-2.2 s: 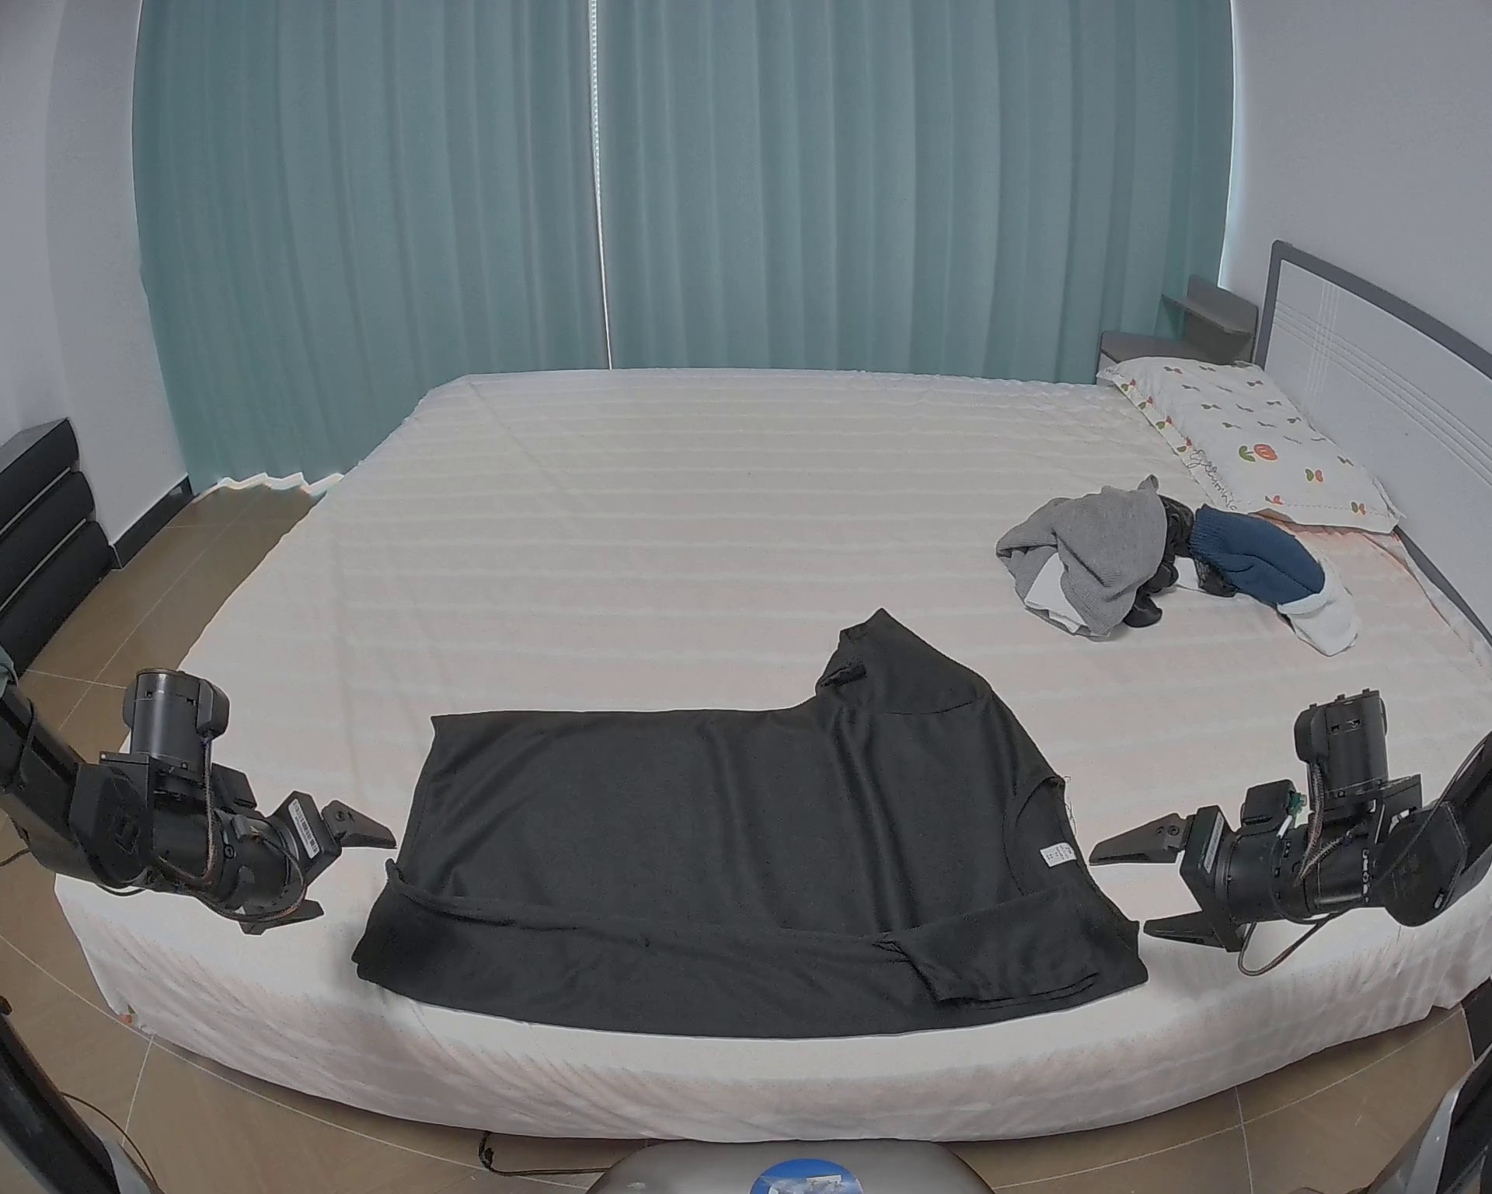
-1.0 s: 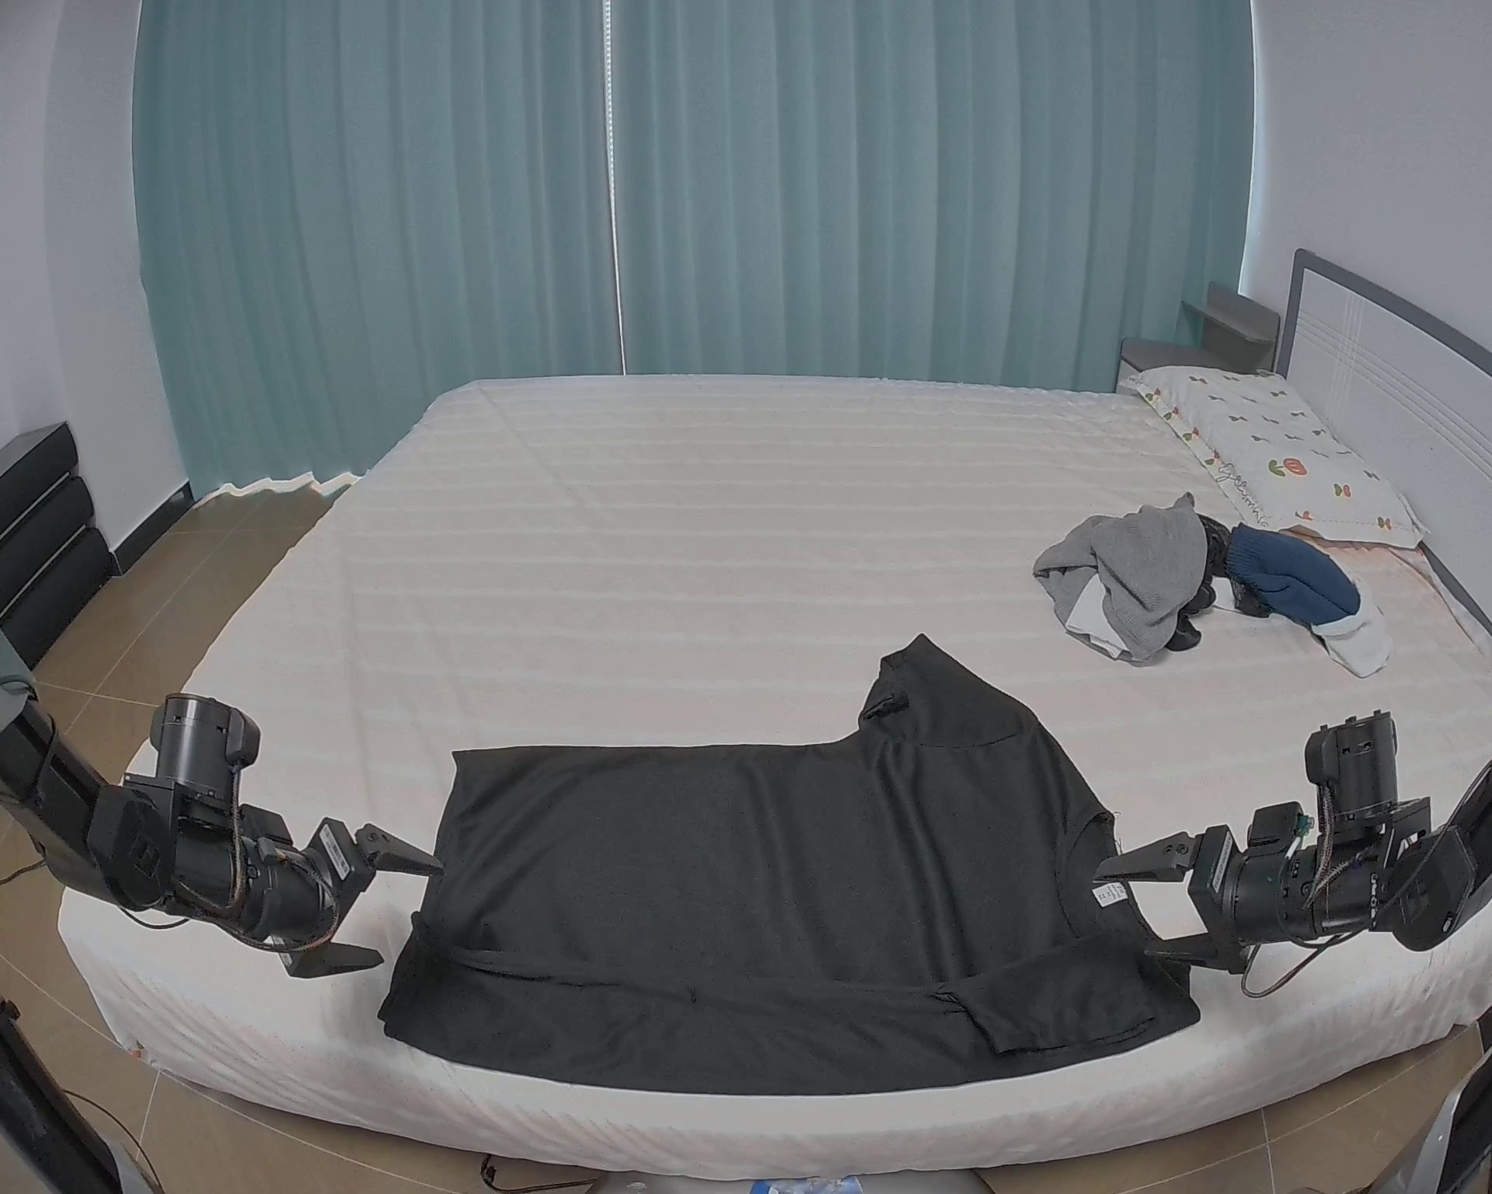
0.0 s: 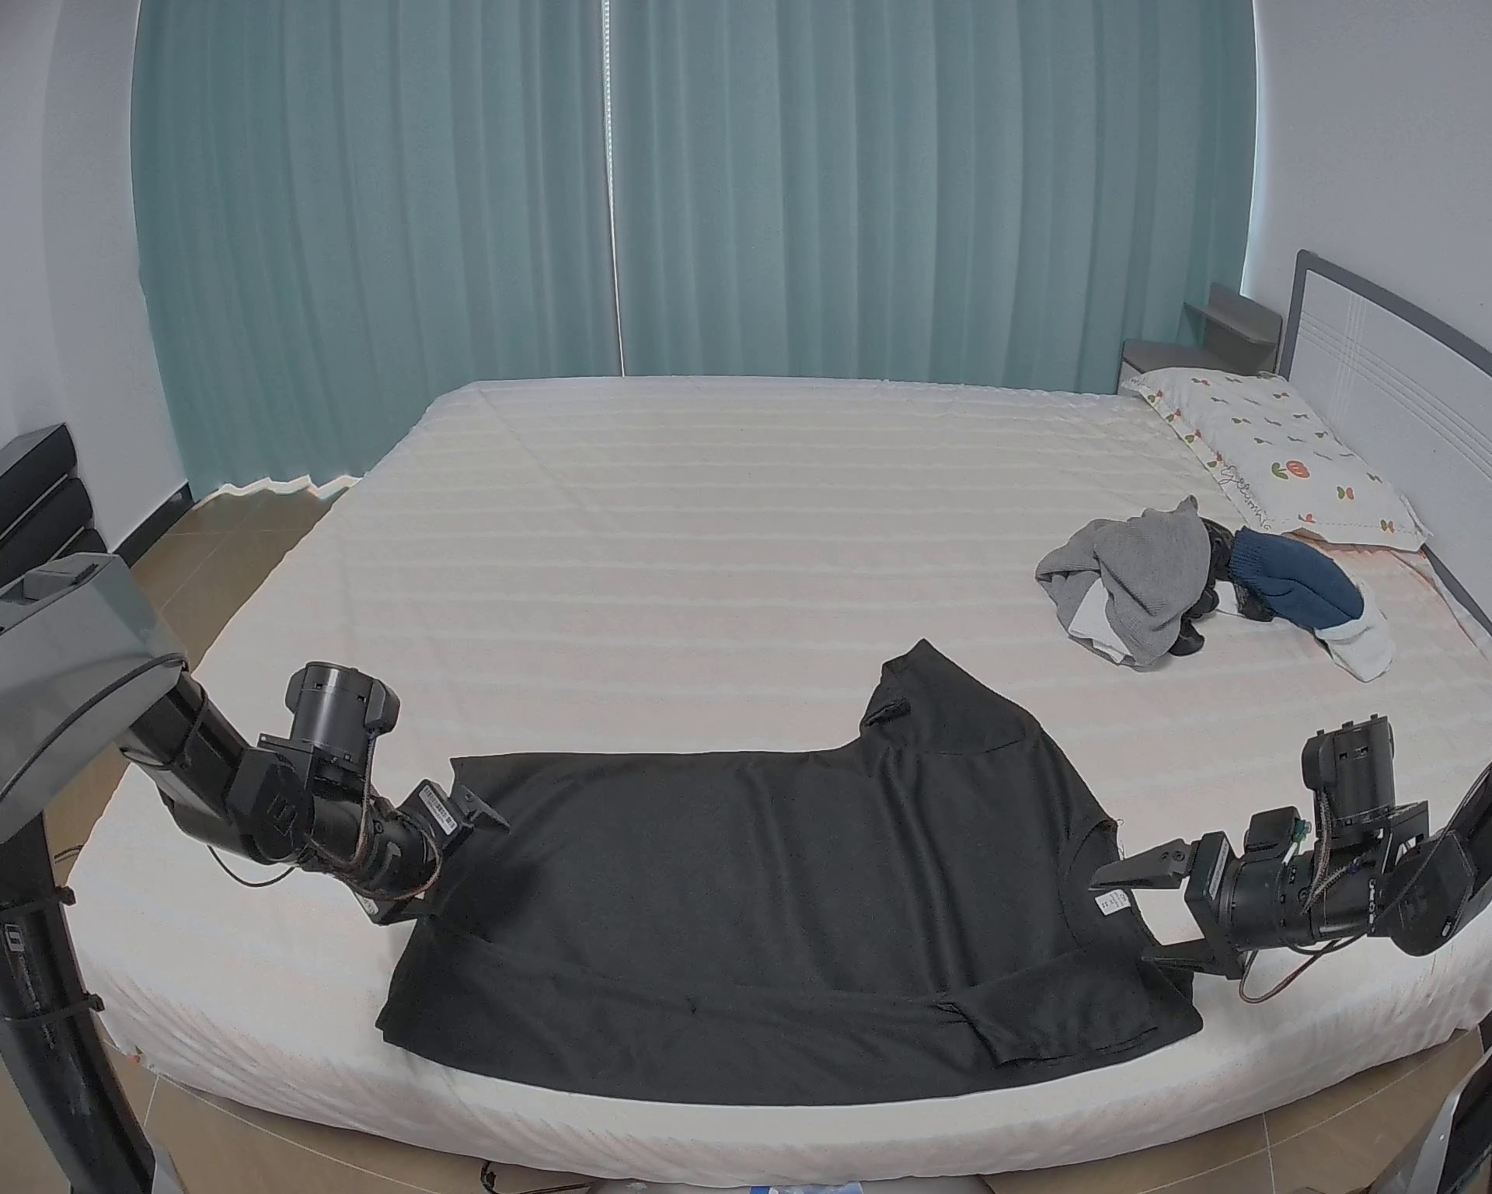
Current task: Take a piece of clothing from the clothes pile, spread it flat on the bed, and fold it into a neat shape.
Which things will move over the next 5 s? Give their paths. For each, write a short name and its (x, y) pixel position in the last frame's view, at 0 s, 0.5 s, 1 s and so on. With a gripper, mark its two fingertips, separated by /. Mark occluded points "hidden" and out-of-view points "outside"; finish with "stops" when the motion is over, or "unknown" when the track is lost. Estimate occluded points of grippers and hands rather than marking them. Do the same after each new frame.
robot's left gripper: (430, 902)/(499, 826) (404, 897)/(476, 830) (435, 911)/(517, 859) (431, 930)/(516, 884) (455, 922)/(460, 919) (417, 914)/(423, 911) (413, 920)/(419, 917) (414, 920)/(419, 917) (414, 921)/(419, 918) (411, 920)/(417, 917) (397, 923)/(403, 920)
robot's right gripper: (1098, 871)/(1147, 942) (1098, 873)/(1148, 944) (1094, 881)/(1144, 951) (1085, 887)/(1136, 953) (1092, 880)/(1146, 945) (1091, 897)/(1156, 937) (1076, 923)/(1143, 943) (1069, 927)/(1135, 941) (1109, 943)/(1114, 944) (1122, 920)/(1125, 920) (1164, 912)/(1167, 913)

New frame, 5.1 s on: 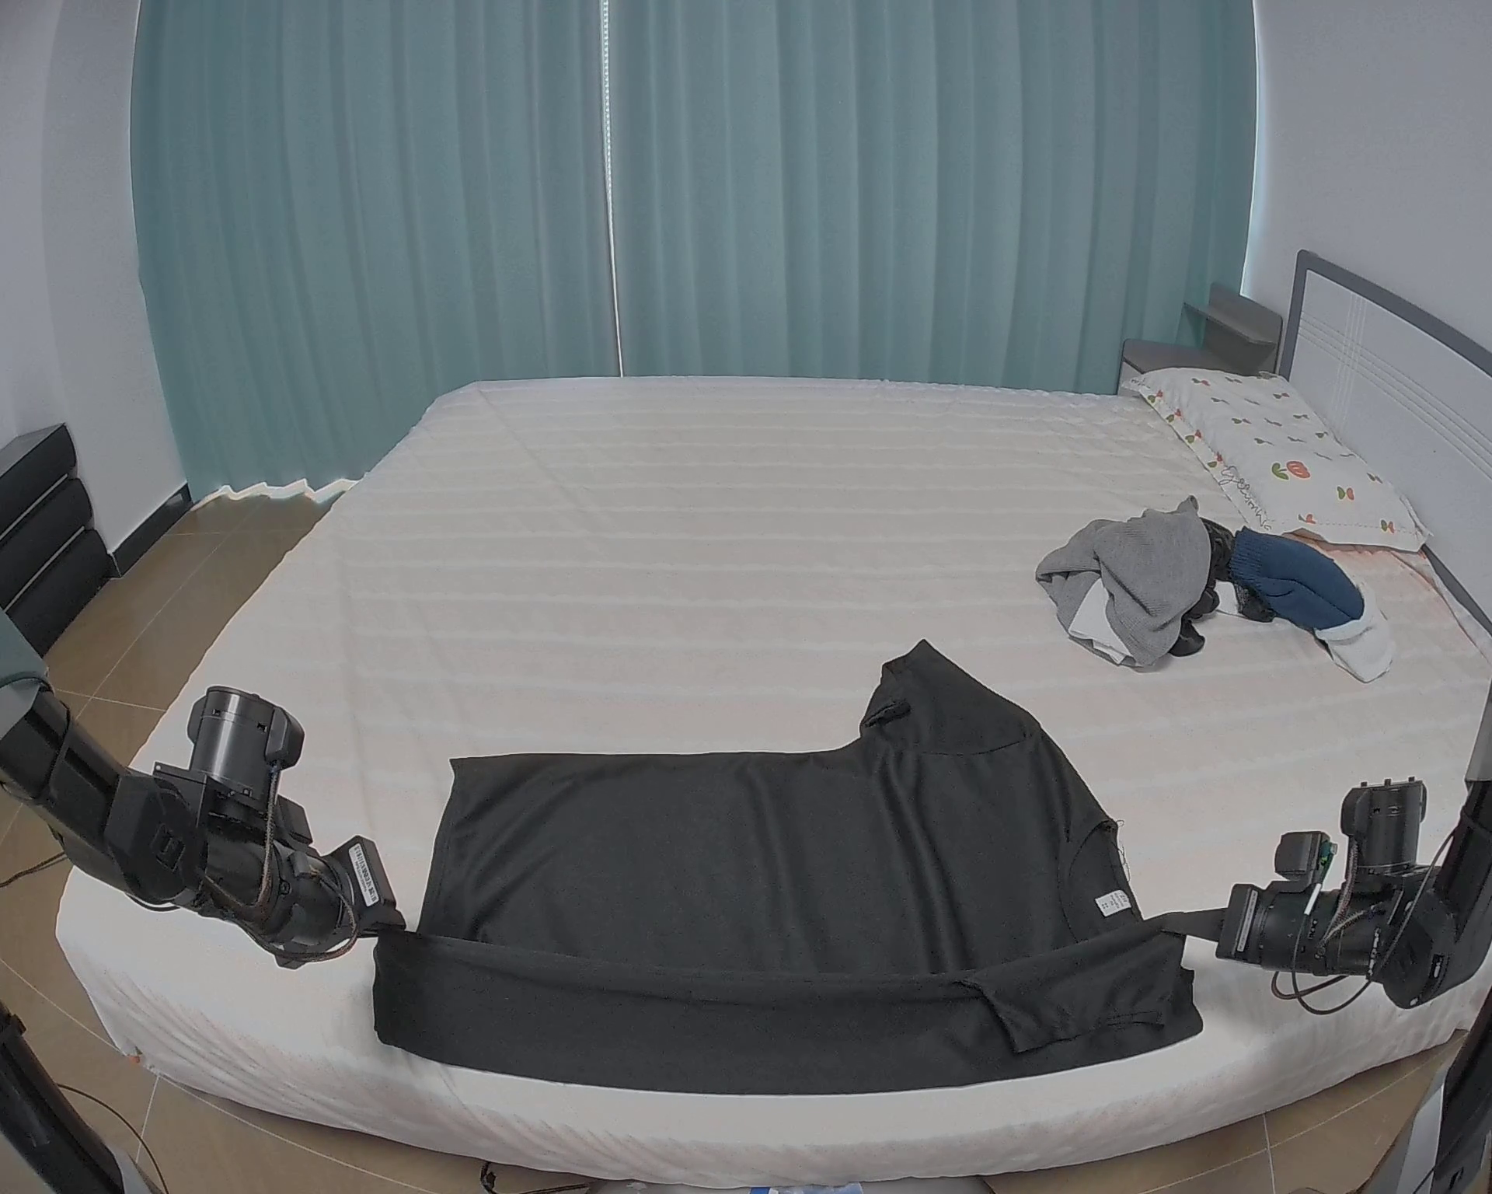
robot's left gripper: (394, 930)/(400, 927) (393, 938)/(399, 935) (411, 937)/(416, 933) (410, 947)/(434, 934) (373, 950)/(455, 895) (371, 924)/(446, 857) (373, 925)/(447, 855) (375, 916)/(449, 845) (388, 840)/(460, 771) (413, 778)/(478, 718) (432, 772)/(491, 716)
robot's right gripper: (1175, 911)/(1178, 912) (1178, 890)/(1181, 891) (1144, 885)/(1147, 886) (1127, 892)/(1135, 895) (1113, 849)/(1156, 894) (1125, 826)/(1162, 881) (1125, 828)/(1163, 883) (1124, 831)/(1163, 885) (1116, 838)/(1156, 891) (1108, 846)/(1149, 897) (1101, 848)/(1142, 898)

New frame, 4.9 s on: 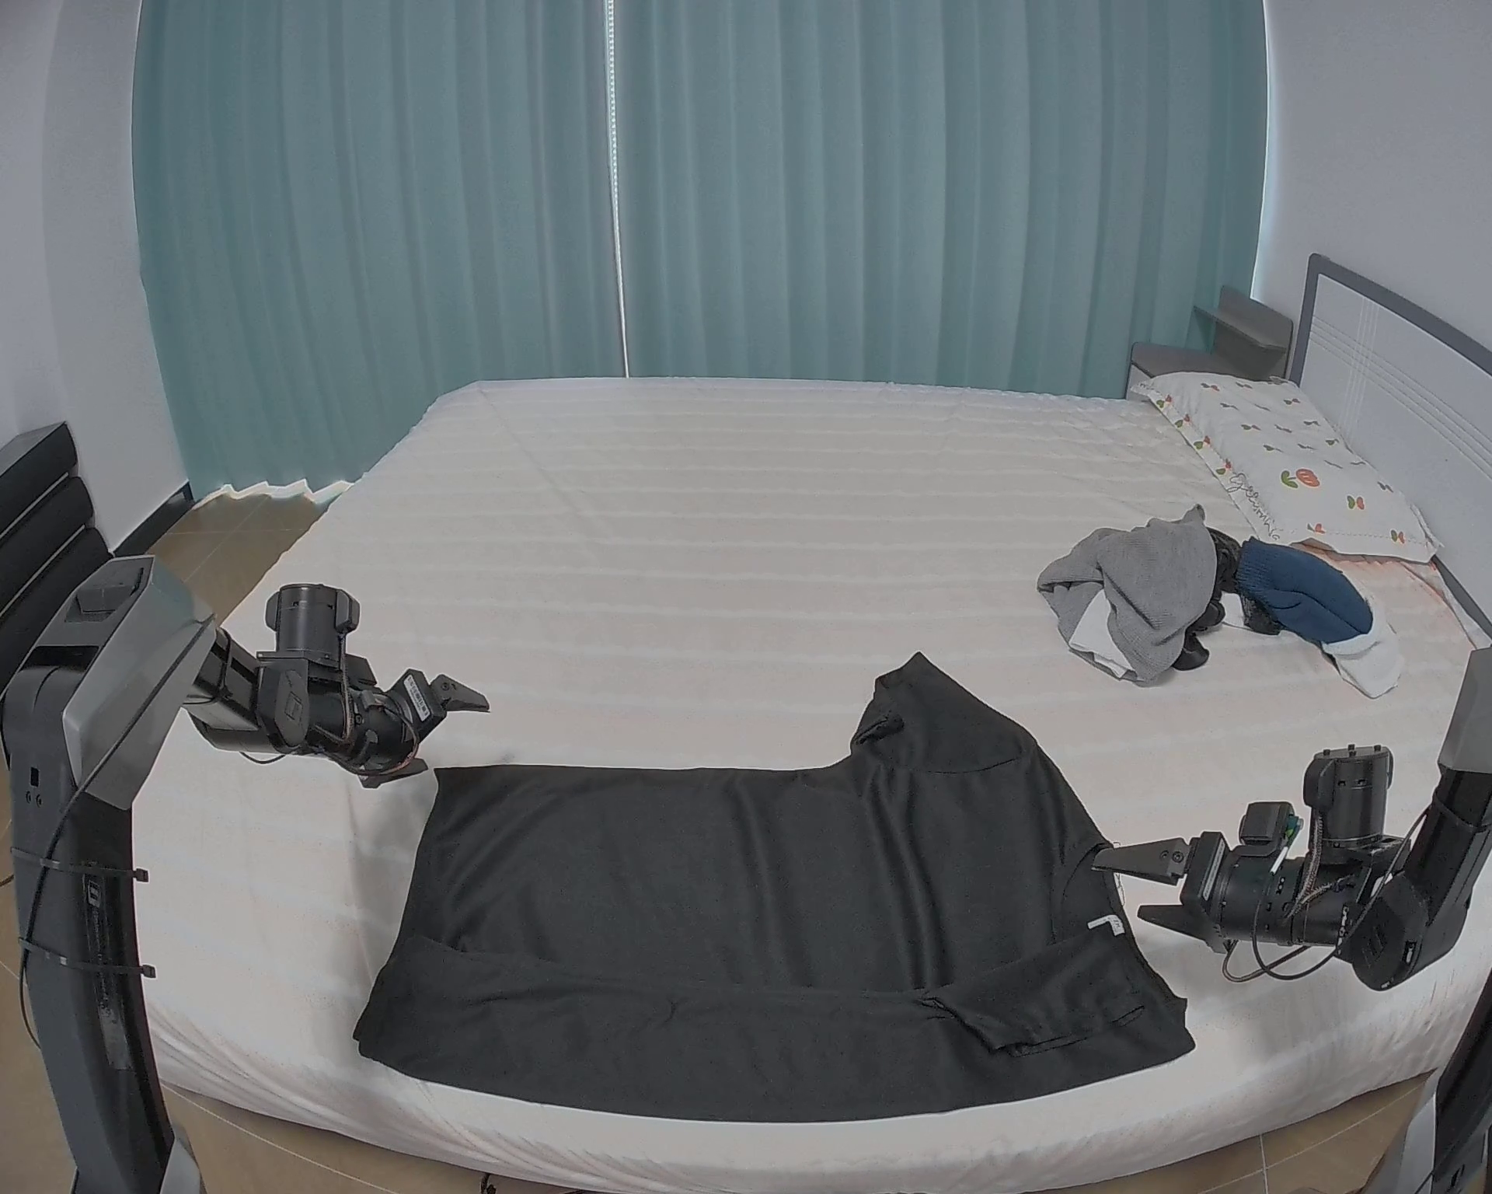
black T-shirt: (788, 926) (788, 926) (788, 926) (784, 922) (781, 921) (783, 923) (783, 923) (781, 918) (772, 903) stops
robot's left gripper: (428, 765)/(487, 707) (440, 778)/(498, 727) (457, 766)/(460, 763) (434, 742)/(438, 739) (432, 741)/(435, 738) (431, 754)/(434, 751) (431, 757)/(434, 754) (415, 733)/(418, 729) (391, 724)/(395, 721) (386, 718)/(390, 714) (387, 729)/(391, 727)
robot's right gripper: (1102, 849)/(1143, 900) (1098, 851)/(1140, 901) (1097, 839)/(1139, 890) (1077, 780)/(1127, 832) (1017, 704)/(1079, 745) (977, 690)/(1042, 724) (996, 703)/(1021, 716) (1029, 694)/(1032, 697) (1064, 662)/(1067, 665) (1084, 662)/(1087, 665) (1094, 678)/(1097, 681)

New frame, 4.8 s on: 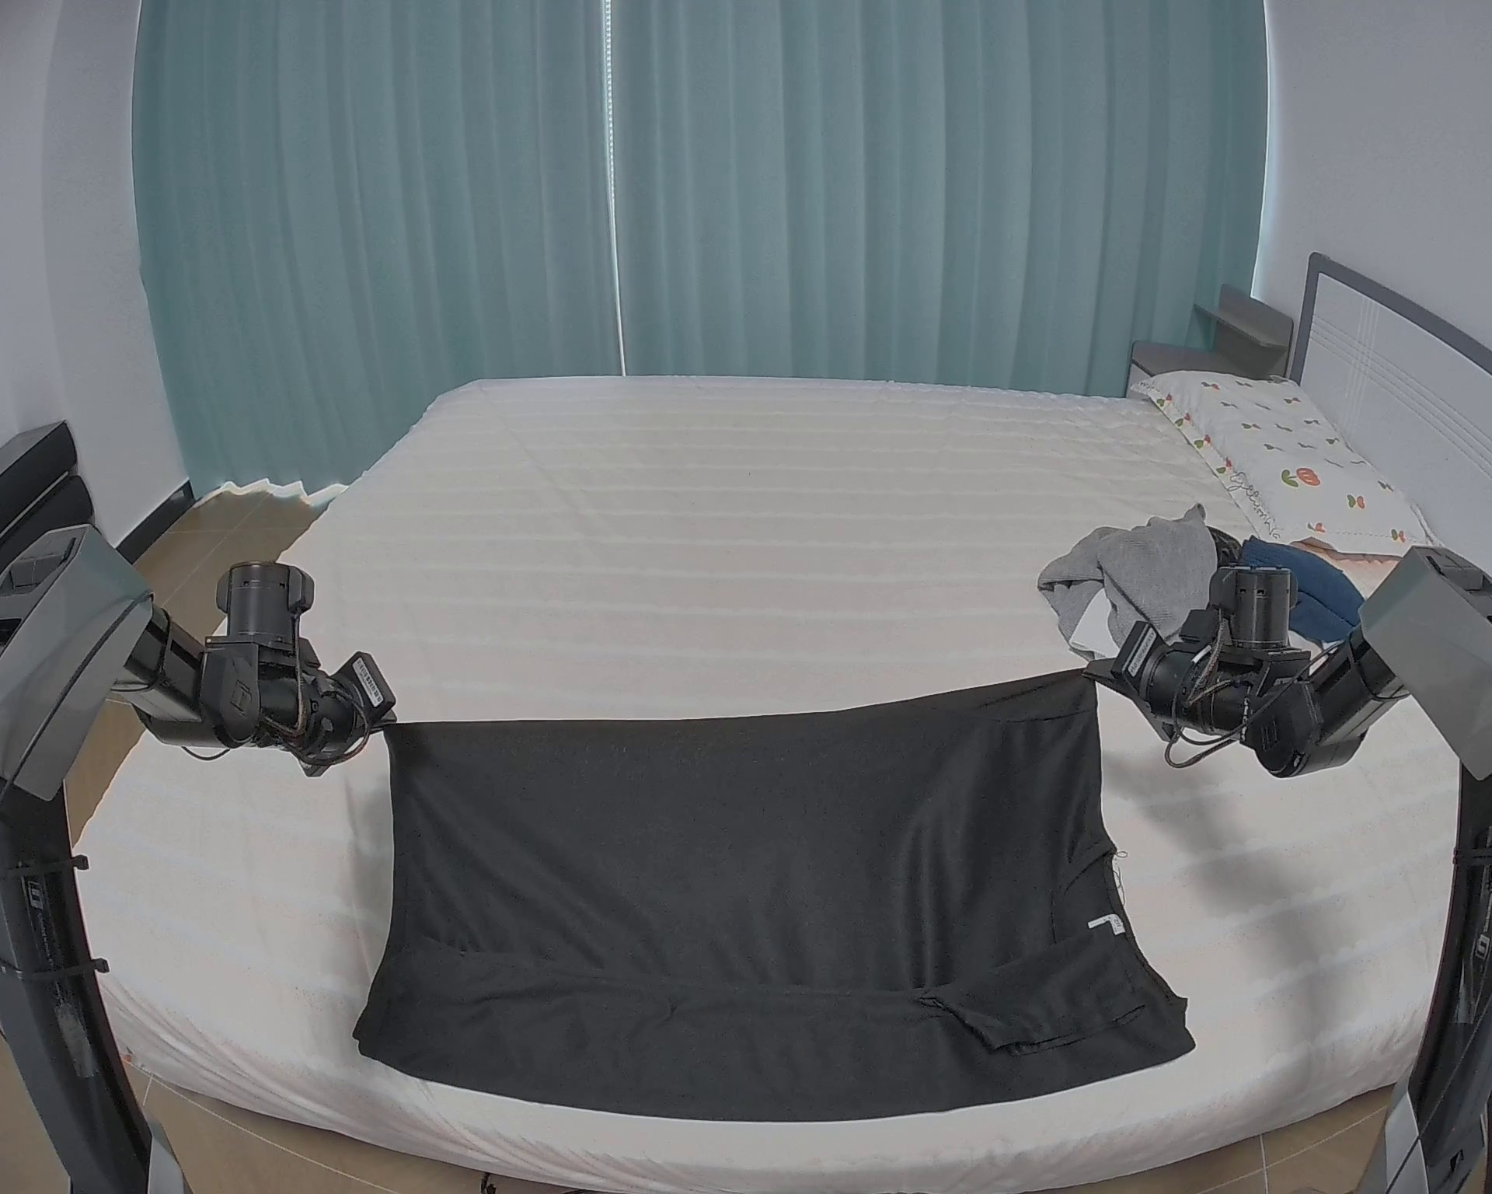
black T-shirt: (774, 895) (769, 919) (774, 940) (779, 962) (781, 973) stops
robot's left gripper: (388, 725)/(391, 721) (385, 749)/(389, 747) (372, 805)/(376, 803) (364, 874)/(369, 873) (382, 924)/(387, 923) (383, 945)/(389, 944) (375, 944)/(380, 944) (377, 948)/(383, 947) (351, 957)/(445, 949) (325, 921)/(417, 900) (382, 908)/(465, 854)
robot's right gripper: (1098, 663)/(1100, 667) (1089, 715)/(1092, 718) (1104, 769)/(1107, 771) (1131, 834)/(1134, 836) (1126, 876)/(1129, 877) (1124, 890)/(1127, 891) (1133, 881)/(1136, 882) (1132, 908)/(1135, 909) (1097, 906)/(1145, 916) (1097, 844)/(1159, 878) (1099, 800)/(1148, 864)

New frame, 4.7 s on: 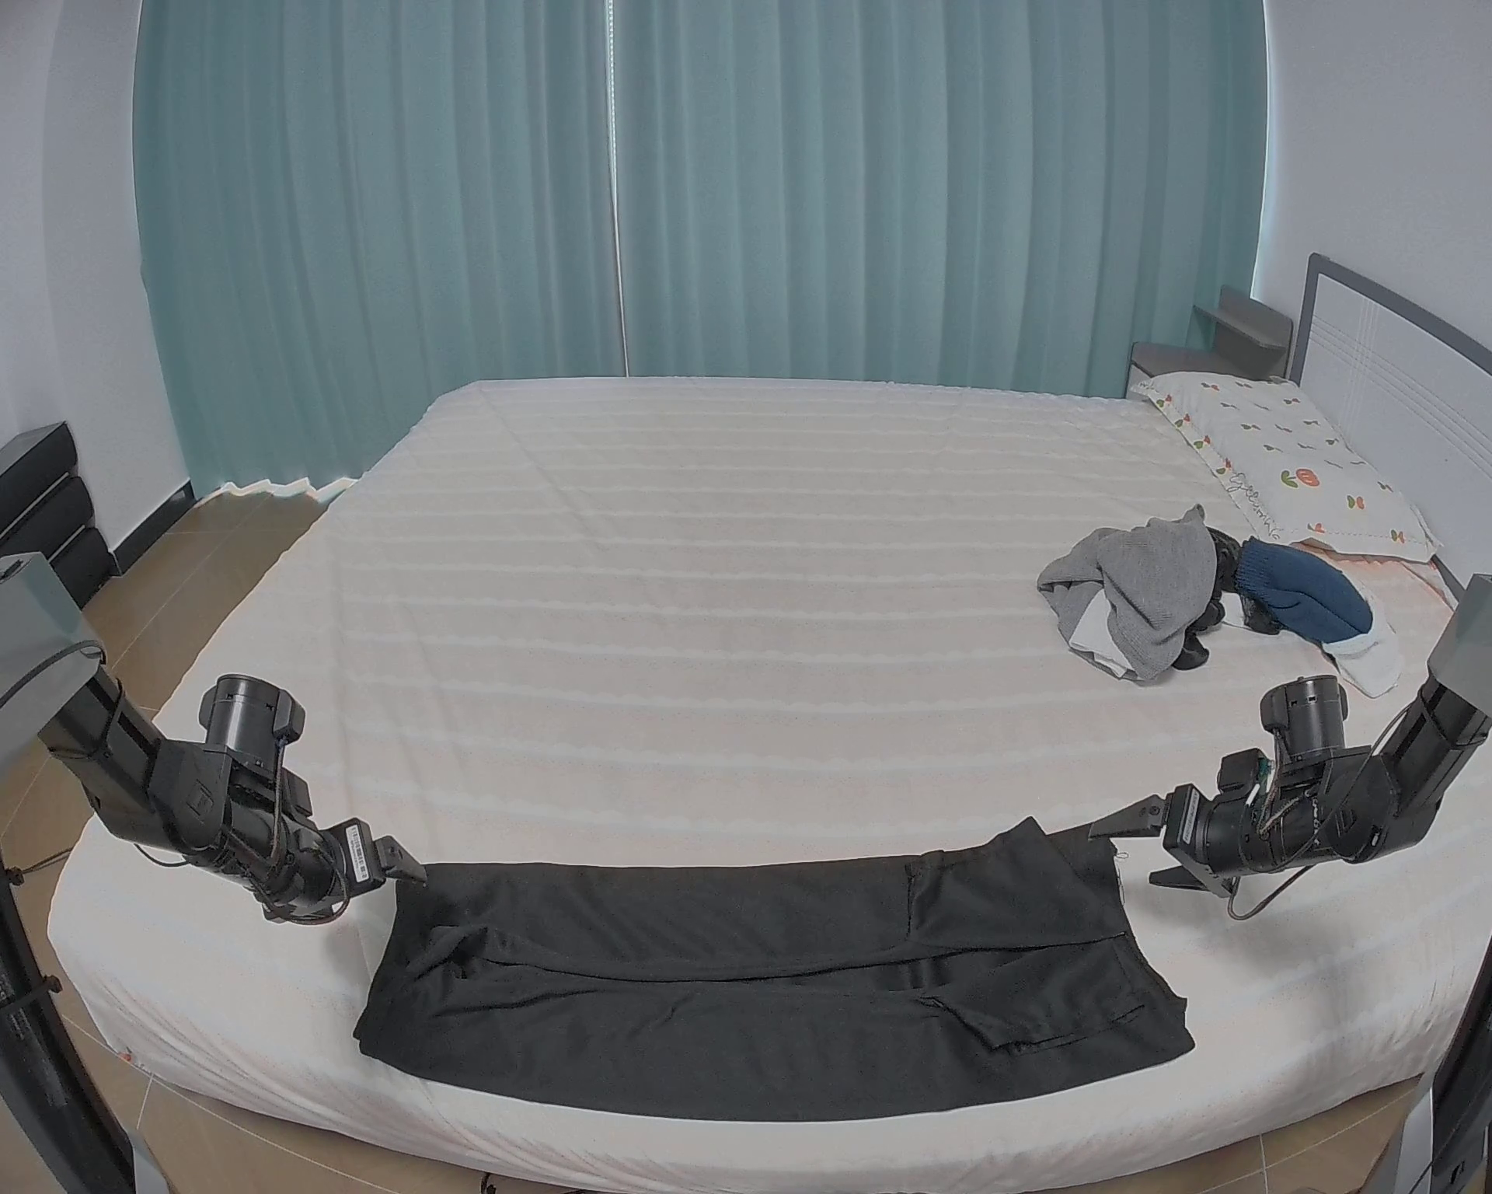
robot's left gripper: (336, 907)/(423, 872) (413, 922)/(497, 868) (406, 956)/(487, 889) (420, 970)/(492, 903) (433, 956)/(437, 953) (411, 968)/(416, 966) (383, 964)/(464, 917) (387, 909)/(458, 846) (402, 865)/(405, 861) (381, 841)/(384, 837) (384, 844)/(386, 840)
robot's right gripper: (1097, 814)/(1153, 863) (1103, 800)/(1150, 869) (1107, 813)/(1153, 882) (1101, 822)/(1148, 889) (1098, 828)/(1147, 894) (1094, 830)/(1144, 895) (1093, 829)/(1142, 894) (1093, 824)/(1141, 890) (1089, 816)/(1139, 881) (1066, 810)/(1118, 876) (1066, 803)/(1112, 860)

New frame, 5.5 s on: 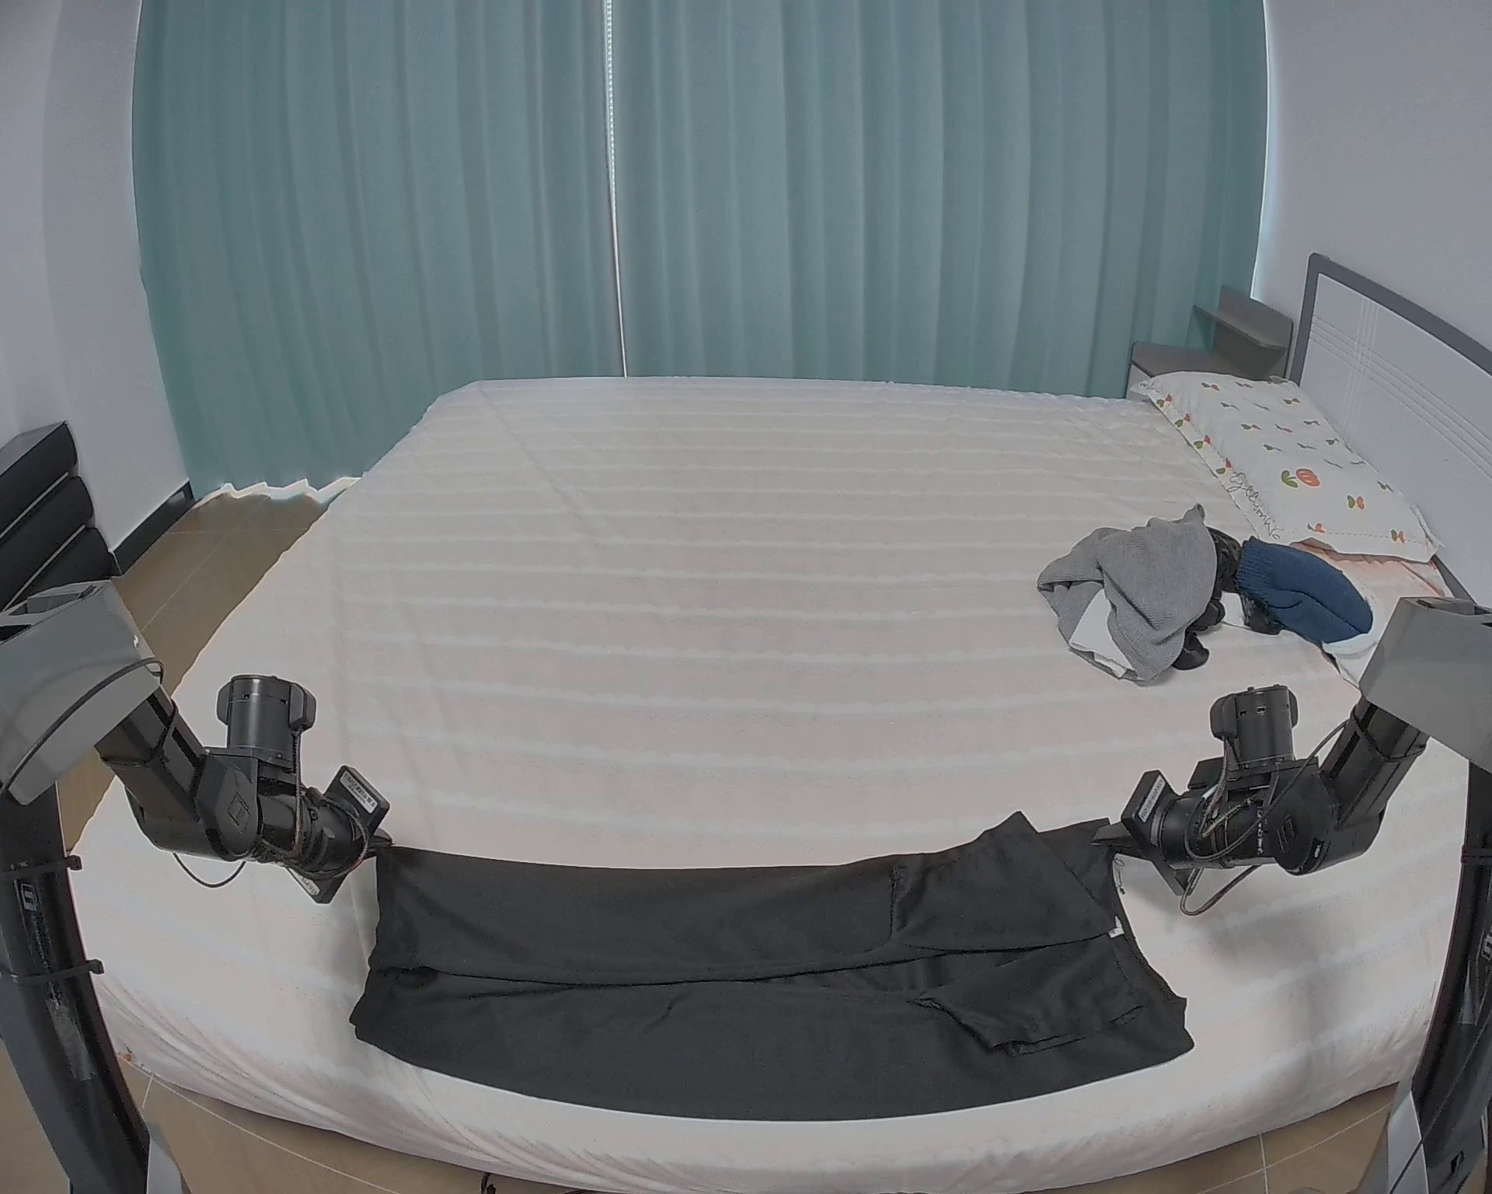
black T-shirt: (774, 973) (779, 975) (779, 975) (780, 947) (781, 919) stops
robot's left gripper: (384, 845)/(387, 841) (379, 855)/(394, 832) (360, 899)/(412, 821) (357, 940)/(409, 858) (358, 944)/(407, 862) (359, 955)/(408, 874) (362, 955)/(411, 874) (362, 955)/(412, 875) (362, 955)/(411, 875) (362, 956)/(412, 875) (360, 963)/(414, 888)
robot's right gripper: (1104, 826)/(1107, 830) (1106, 817)/(1115, 828) (1103, 788)/(1148, 862) (1120, 844)/(1159, 921) (1085, 885)/(1133, 962) (1038, 895)/(1090, 972) (1017, 902)/(1067, 979) (1039, 936)/(1049, 952) (1043, 967)/(1046, 970) (1035, 970)/(1063, 997) (1052, 905)/(1108, 974)

